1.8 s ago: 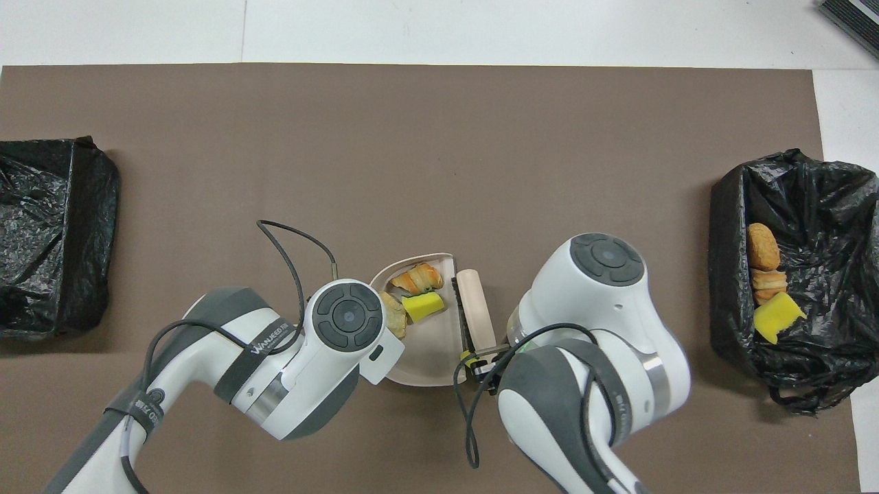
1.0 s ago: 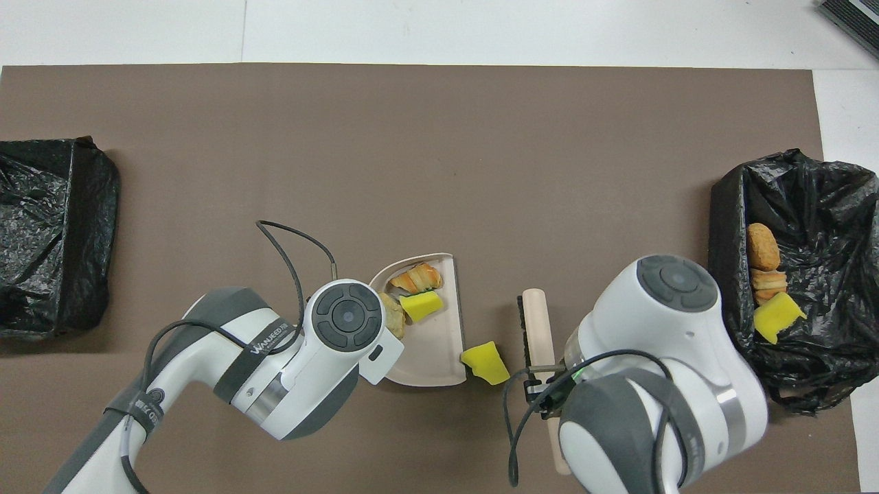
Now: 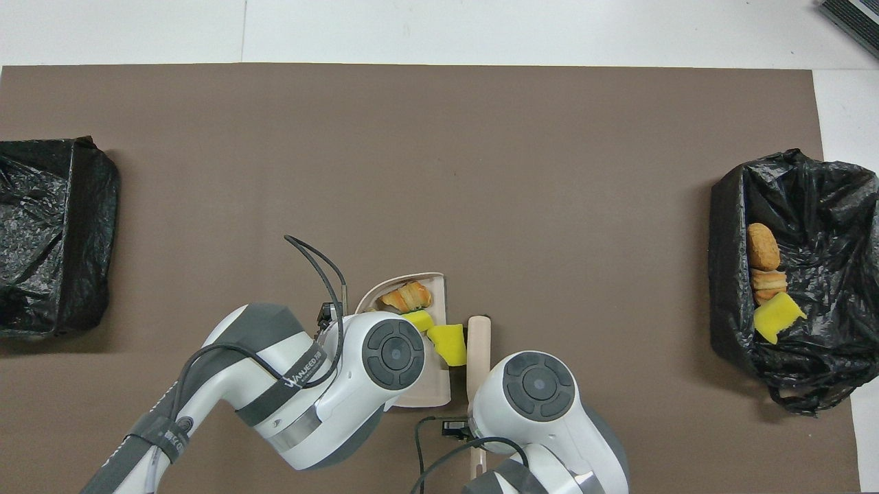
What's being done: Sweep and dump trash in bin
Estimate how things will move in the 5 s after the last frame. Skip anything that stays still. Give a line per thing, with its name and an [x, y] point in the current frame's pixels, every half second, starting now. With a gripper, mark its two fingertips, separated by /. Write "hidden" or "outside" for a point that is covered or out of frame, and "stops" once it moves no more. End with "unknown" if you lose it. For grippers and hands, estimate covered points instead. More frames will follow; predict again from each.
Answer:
beige dustpan: [396, 339] [391, 336] [385, 323] [382, 315] [382, 314] [326, 289] [229, 253] [46, 223] [13, 225] hidden hidden
beige hand brush: [478, 394] [462, 391] [459, 385] [459, 383] [474, 374] [506, 369] [502, 382] [439, 417] [429, 412] stops
wide yellow sponge piece: [449, 343] [423, 343] [411, 333] [406, 327] [405, 327] [351, 304] [257, 273] [70, 242] hidden hidden [3, 259]
narrow yellow sponge piece: [413, 322] [404, 316] [396, 303] [392, 296] [391, 295] [339, 270] [243, 236] [51, 206] hidden hidden [12, 203]
striped croissant: [407, 296] [399, 291] [393, 278] [389, 270] [389, 269] [339, 242] [245, 205] [51, 171] hidden hidden hidden
pale bread piece: hidden hidden [364, 307] [362, 306] [361, 305] [304, 280] [206, 249] [14, 225] hidden hidden hidden
robot's left gripper: [321, 354]/[320, 336] [311, 340]/[310, 323] [306, 326]/[306, 309] [303, 323]/[304, 305] [304, 322]/[304, 304] [250, 289]/[252, 271] [103, 256]/[104, 235] outside outside outside outside
robot's right gripper: [484, 434]/[469, 435] [476, 425]/[463, 429] [479, 422]/[466, 426] [481, 419]/[468, 423] [510, 401]/[497, 404] [549, 395]/[535, 396] [499, 427]/[483, 428] [448, 456]/[433, 456] [437, 452]/[422, 453] [463, 434]/[419, 438] [549, 343]/[490, 352]

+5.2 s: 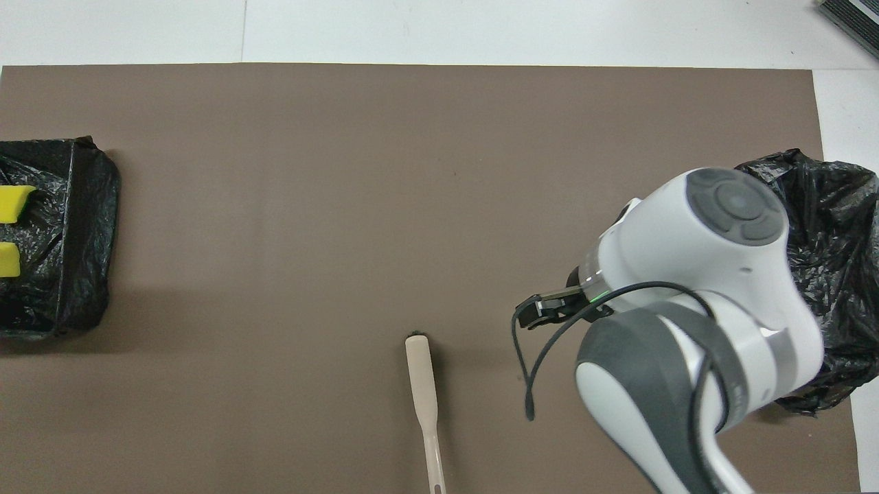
beige dustpan: hidden hidden hidden [59, 239] [192, 243] [359, 241] [406, 208] [415, 193] stops
robot's left gripper: outside outside outside outside [198, 293]/[187, 278] [330, 295]/[314, 287] [421, 270]/[404, 268] [422, 247]/[405, 246] [428, 234]/[376, 234] [300, 217]/[242, 217] [174, 242]/[109, 233]
robot's right gripper: [588, 312]/[530, 322] [710, 256]/[650, 273] [814, 242]/[746, 253] [845, 245]/[776, 251] [855, 241]/[785, 245] [848, 240]/[778, 241] [846, 241]/[773, 240] [828, 245]/[753, 246] stops

